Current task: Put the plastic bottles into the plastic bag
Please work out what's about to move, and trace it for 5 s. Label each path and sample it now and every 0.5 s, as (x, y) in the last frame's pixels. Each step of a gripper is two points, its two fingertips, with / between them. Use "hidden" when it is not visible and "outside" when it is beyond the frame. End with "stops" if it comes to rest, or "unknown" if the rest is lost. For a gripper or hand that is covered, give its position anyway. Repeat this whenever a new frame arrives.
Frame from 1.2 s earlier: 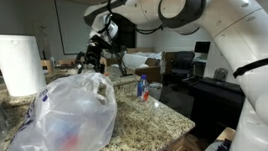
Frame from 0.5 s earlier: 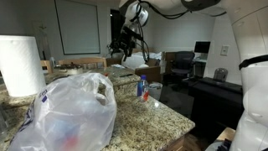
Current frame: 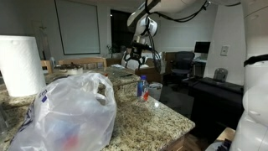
plastic water bottle with blue cap: (143, 89) (143, 89) (143, 89) (143, 89) (143, 89) (142, 89) (136, 83) (122, 75) (109, 75) (107, 76) (95, 87)
gripper: (138, 70)/(126, 67) (153, 69)/(140, 69) (153, 71)/(140, 72) (152, 76)/(139, 78) (147, 78)/(139, 78) (145, 77)/(140, 78) (141, 73)/(136, 72) (130, 63)/(126, 61) (118, 67)/(113, 64) (117, 65)/(111, 61) (105, 77)/(99, 73)

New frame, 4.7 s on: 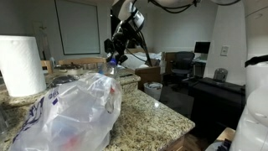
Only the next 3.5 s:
plastic water bottle with blue cap: (108, 77) (88, 92) (77, 106) (66, 120) (64, 123) stops
gripper: (115, 66)/(110, 62) (98, 81)/(92, 78) (77, 90)/(70, 88) (85, 91)/(69, 87) (97, 75)/(81, 68) (124, 69)/(110, 66) (145, 63)/(132, 64) (146, 62)/(134, 64)

